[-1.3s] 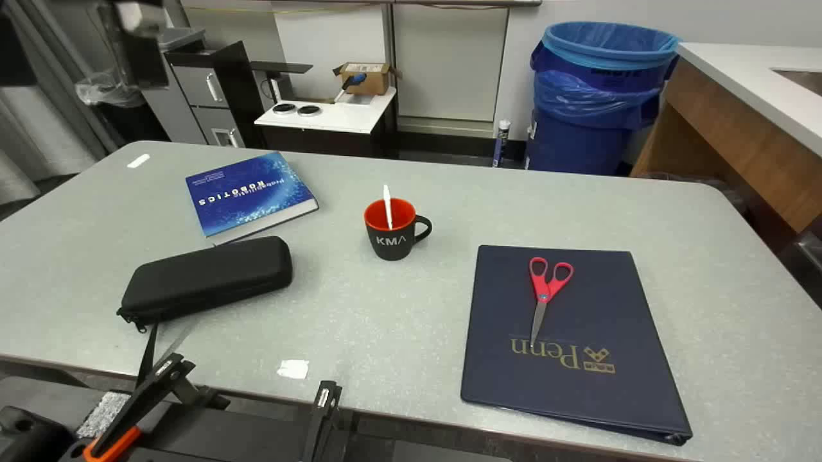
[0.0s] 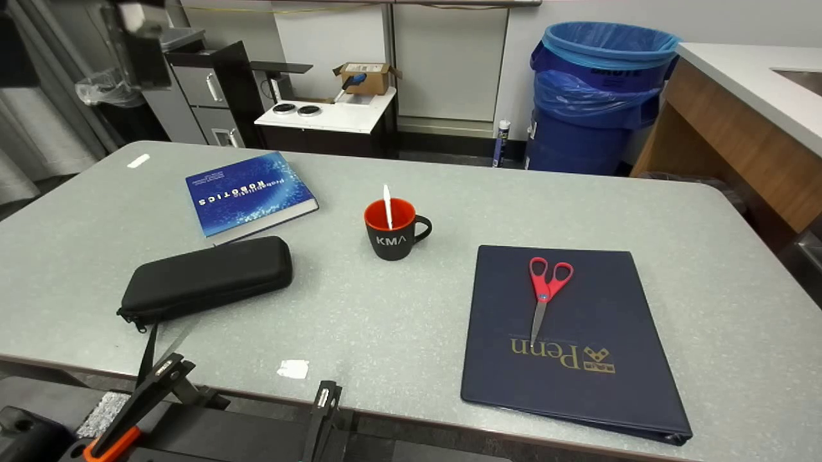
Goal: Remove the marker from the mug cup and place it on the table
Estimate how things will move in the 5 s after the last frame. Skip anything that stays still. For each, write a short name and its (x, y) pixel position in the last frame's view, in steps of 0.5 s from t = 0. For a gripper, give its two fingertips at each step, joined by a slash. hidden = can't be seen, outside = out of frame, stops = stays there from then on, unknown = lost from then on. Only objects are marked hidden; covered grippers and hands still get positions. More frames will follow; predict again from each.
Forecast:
gripper: (153, 82)/(28, 83) (346, 114)/(255, 119) (379, 129)/(292, 130) (413, 141)/(350, 137) (418, 165)/(372, 156) (419, 167)/(374, 159) (414, 183)/(374, 175) (410, 184)/(372, 177) (400, 192)/(363, 187) (390, 198)/(373, 196) (386, 196)/(380, 195)

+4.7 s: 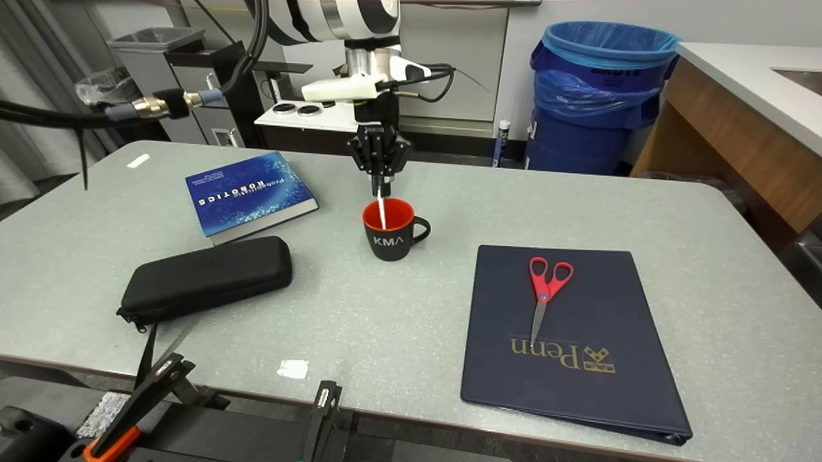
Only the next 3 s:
white marker: (383, 217) (370, 201) (358, 186) (349, 183) (354, 214) (357, 214) hidden
gripper: (386, 197)/(379, 196) (383, 190)/(377, 189) (371, 123)/(365, 123) (354, 161)/(348, 160) (360, 193)/(355, 193) (368, 191)/(349, 190) (376, 180)/(338, 180)

